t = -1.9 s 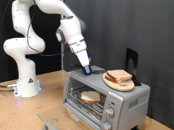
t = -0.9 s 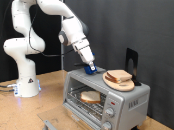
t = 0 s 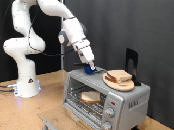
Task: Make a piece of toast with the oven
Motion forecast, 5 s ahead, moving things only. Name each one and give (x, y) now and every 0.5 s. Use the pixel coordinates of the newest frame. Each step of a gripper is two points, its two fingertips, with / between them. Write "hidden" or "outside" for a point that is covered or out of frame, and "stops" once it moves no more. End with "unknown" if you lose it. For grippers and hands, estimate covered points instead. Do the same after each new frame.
black spatula with blue grip block: (90, 69) (89, 69) (88, 69) (87, 69) (87, 69) (87, 68) stops
gripper: (93, 69)/(90, 69) (92, 69)/(90, 70) (90, 72)/(88, 70) (87, 73)/(86, 69) (88, 73)/(87, 68) (88, 72)/(87, 67) (88, 69)/(88, 64) (89, 63)/(89, 58) (87, 56)/(88, 51) (73, 51)/(76, 45) (66, 52)/(73, 44)

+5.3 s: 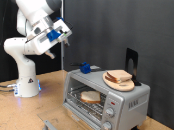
gripper: (55, 57)/(66, 48) (49, 58)/(60, 48) (29, 62)/(43, 51) (22, 65)/(36, 53) (18, 69)/(30, 55) (12, 85)/(27, 73) (16, 94)/(30, 81) (21, 111)/(35, 99) (29, 120)/(42, 107) (39, 119)/(50, 106) (41, 118)/(52, 106)

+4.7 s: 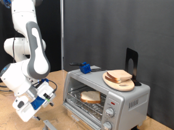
glass oven door with gray handle: (65, 120) (66, 119) (68, 116) (74, 109) (72, 111) (65, 119) stops
gripper: (40, 118)/(52, 106) (41, 116)/(52, 103) (43, 103)/(53, 89) (52, 90)/(60, 76) (61, 78)/(68, 63) (60, 75)/(67, 62) (37, 87)/(50, 76) (23, 102)/(38, 92) (17, 113)/(32, 102) (21, 109)/(33, 96) (21, 112)/(31, 98)

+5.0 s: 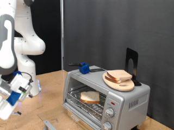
glass oven door with gray handle: (65, 120) (65, 120) (65, 120) (67, 119) (71, 113) (78, 104) (84, 98) stops
slice of white bread: (90, 97) (90, 97) (90, 97) (90, 97) (90, 97) (90, 97) (92, 97) (94, 96) stops
gripper: (21, 112)/(31, 98) (32, 123)/(43, 109) (46, 120)/(54, 106) (45, 107)/(50, 92) (52, 101)/(58, 85) (62, 92)/(66, 77) (71, 85)/(75, 71) (69, 85)/(73, 71) (55, 89)/(63, 74) (58, 79)/(62, 64) (56, 62)/(59, 46)

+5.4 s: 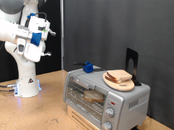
gripper: (51, 53)/(55, 37) (50, 54)/(54, 38) (53, 60)/(57, 42) (54, 65)/(60, 47) (58, 78)/(67, 60) (57, 75)/(65, 58) (56, 80)/(63, 62) (58, 93)/(66, 74) (60, 104)/(70, 84) (67, 111)/(76, 90) (77, 126)/(86, 105)

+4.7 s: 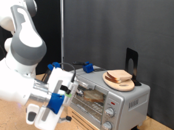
gripper: (71, 118)/(81, 97) (78, 129)/(87, 108) (85, 122)/(91, 101) outside/(94, 112) outside/(102, 118) outside/(105, 118) outside/(106, 118) outside/(108, 119) (106, 128)/(107, 126) (107, 128)/(107, 126) (107, 127)/(107, 124)

